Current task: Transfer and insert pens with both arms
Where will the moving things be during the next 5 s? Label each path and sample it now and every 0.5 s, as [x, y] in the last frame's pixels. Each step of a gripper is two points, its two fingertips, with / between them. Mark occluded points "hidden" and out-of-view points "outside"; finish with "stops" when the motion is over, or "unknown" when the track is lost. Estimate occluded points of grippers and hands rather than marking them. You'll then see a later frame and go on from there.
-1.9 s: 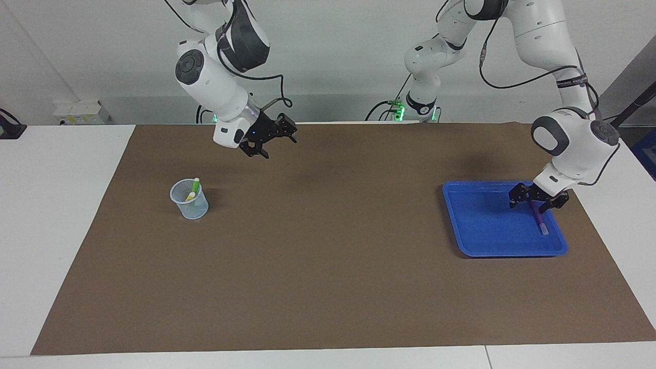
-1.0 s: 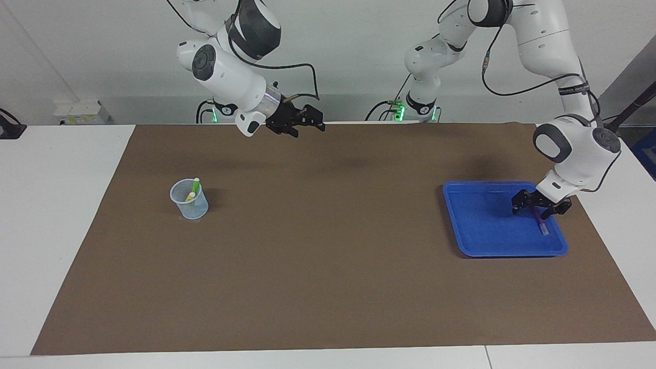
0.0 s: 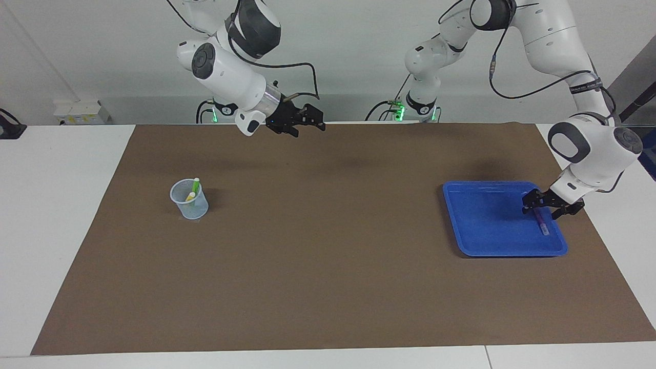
robot's left gripper: [526, 213]/[553, 217] [527, 214]/[554, 219] [529, 214]/[557, 219] [527, 218]/[555, 222] [526, 219]/[554, 223] [520, 221]/[547, 224] [520, 220]/[547, 223] [515, 225]/[541, 227] [512, 224]/[539, 226] [510, 219]/[535, 221] [509, 210]/[533, 211]

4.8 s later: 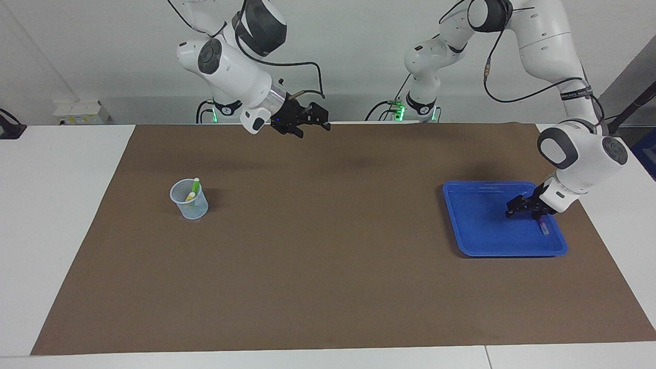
purple pen: [539, 217] [539, 217] [539, 217] [539, 217] [539, 217] [535, 219] [532, 220] [531, 221] [526, 221] [521, 215] [515, 199]
robot's left gripper: [508, 214]/[532, 216] [519, 205]/[544, 206] [522, 205]/[547, 206] [520, 208]/[545, 208] [518, 211]/[542, 211] [512, 216]/[536, 215] [510, 218]/[535, 217] [520, 223]/[534, 222] [526, 225]/[531, 224] [520, 221]/[524, 221] [516, 204]/[520, 203]

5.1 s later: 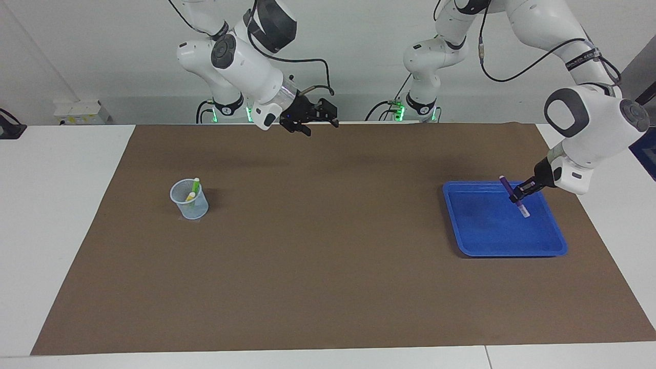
purple pen: [515, 197] [495, 181] [478, 171] [432, 150] [411, 141] [404, 137] [404, 137] [404, 136] [404, 135] [404, 136] [368, 139]
robot's left gripper: [514, 201]/[518, 199] [496, 186]/[497, 183] [461, 167]/[460, 163] [427, 154]/[425, 149] [405, 144]/[404, 140] [405, 142]/[404, 138] [405, 141]/[404, 137] [405, 141]/[404, 136] [405, 140]/[404, 136] [406, 141]/[404, 133] [411, 140]/[407, 116]
robot's right gripper: [311, 134]/[337, 125] [313, 132]/[338, 127] [339, 125]/[361, 125] [374, 110]/[397, 104] [379, 120]/[402, 110] [381, 134]/[403, 125] [388, 134]/[401, 128] [391, 133]/[398, 130] [392, 133]/[397, 131] [392, 133]/[397, 132] [369, 138]/[374, 135]

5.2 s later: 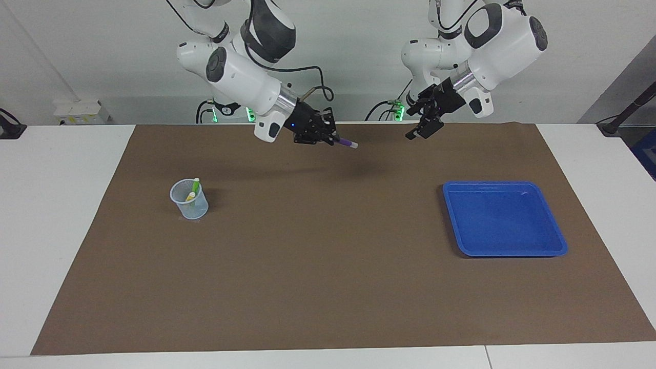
purple pen: [340, 140] [253, 140] [194, 162] [185, 178] [183, 189] [186, 196] stops
robot's left gripper: [409, 137]/[409, 115] [423, 132]/[437, 119] [465, 129]/[488, 125] [494, 127]/[520, 123] [494, 129]/[521, 126] [508, 135]/[535, 131] [509, 139]/[541, 134] [506, 144]/[540, 142] stops
robot's right gripper: [332, 143]/[337, 140] [252, 139]/[256, 135] [197, 162]/[200, 157] [188, 178]/[191, 173] [189, 182]/[192, 177] [185, 187]/[192, 175] [183, 187]/[199, 163] [188, 177]/[216, 158] [185, 172]/[221, 163] [177, 184]/[214, 177] [182, 170]/[218, 166]

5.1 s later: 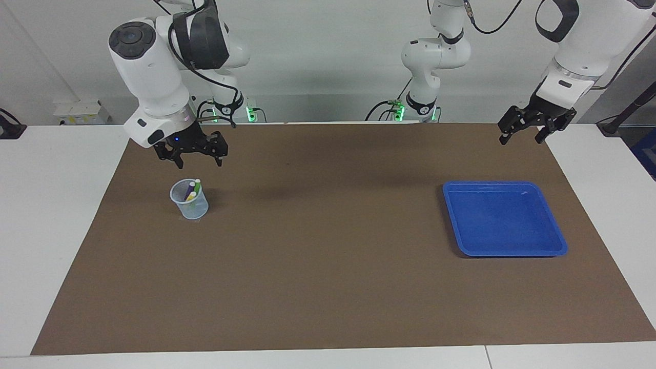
robot's right gripper: [183, 166]/[219, 164] [180, 156]/[215, 155] [180, 149]/[216, 148] [171, 145]/[205, 145] [180, 143]/[214, 142] [180, 157]/[215, 155] [169, 161]/[204, 161] [168, 162]/[203, 162] [167, 162]/[202, 162] [161, 158]/[196, 159] [149, 148]/[185, 150]

